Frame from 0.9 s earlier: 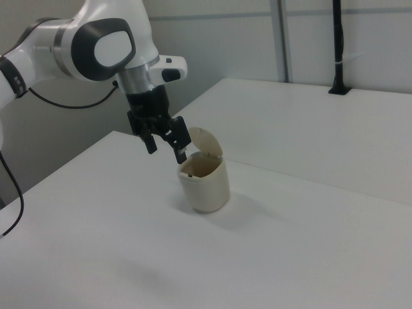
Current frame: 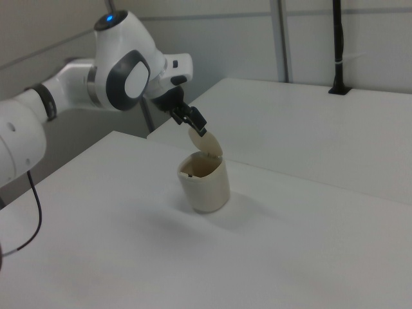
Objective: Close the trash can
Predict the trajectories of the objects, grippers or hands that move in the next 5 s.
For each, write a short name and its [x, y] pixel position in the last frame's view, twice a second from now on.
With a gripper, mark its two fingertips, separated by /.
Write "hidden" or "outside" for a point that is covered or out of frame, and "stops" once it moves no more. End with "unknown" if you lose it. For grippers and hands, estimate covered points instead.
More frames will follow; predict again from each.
cream trash can lid: [205, 142] [205, 142] [205, 142] [205, 142] [206, 143] [207, 145] [205, 152] [204, 157] [202, 160] [201, 163] [201, 164]
gripper: [204, 133]/[183, 123] [208, 127]/[197, 121] [199, 100]/[197, 99] [205, 102]/[205, 102] [203, 111]/[203, 111] [198, 134]/[198, 134] [195, 142]/[195, 142] [190, 164]/[190, 164] [190, 173]/[190, 173] [192, 156]/[192, 156] [194, 140]/[186, 137]

